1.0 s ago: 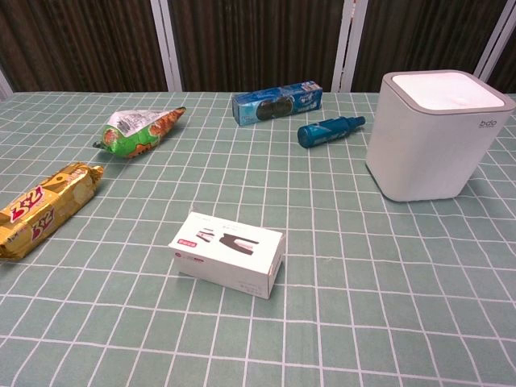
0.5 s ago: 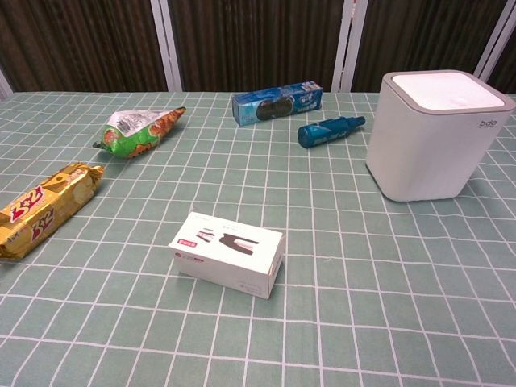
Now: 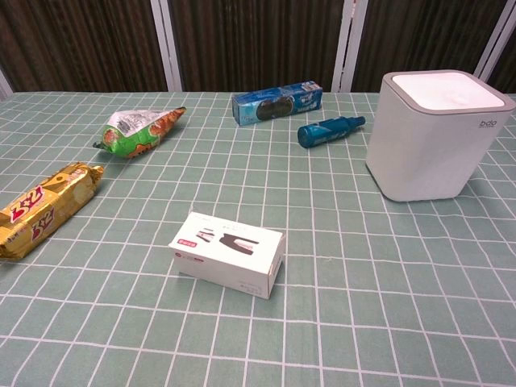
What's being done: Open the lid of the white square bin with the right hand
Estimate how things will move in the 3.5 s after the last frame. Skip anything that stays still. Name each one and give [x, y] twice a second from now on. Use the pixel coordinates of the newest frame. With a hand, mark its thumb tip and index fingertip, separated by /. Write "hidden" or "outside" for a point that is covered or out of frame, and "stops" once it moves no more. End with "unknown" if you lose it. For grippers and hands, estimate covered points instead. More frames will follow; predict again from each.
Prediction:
white square bin lid: [447, 90] [447, 90] [447, 90] [446, 92] [452, 79] [439, 58] [435, 53] [435, 53]
black five-fingered robot hand: outside [514, 125]/[489, 69] [486, 146]/[448, 94] [478, 156]/[441, 96] [491, 136]/[468, 66] outside outside outside

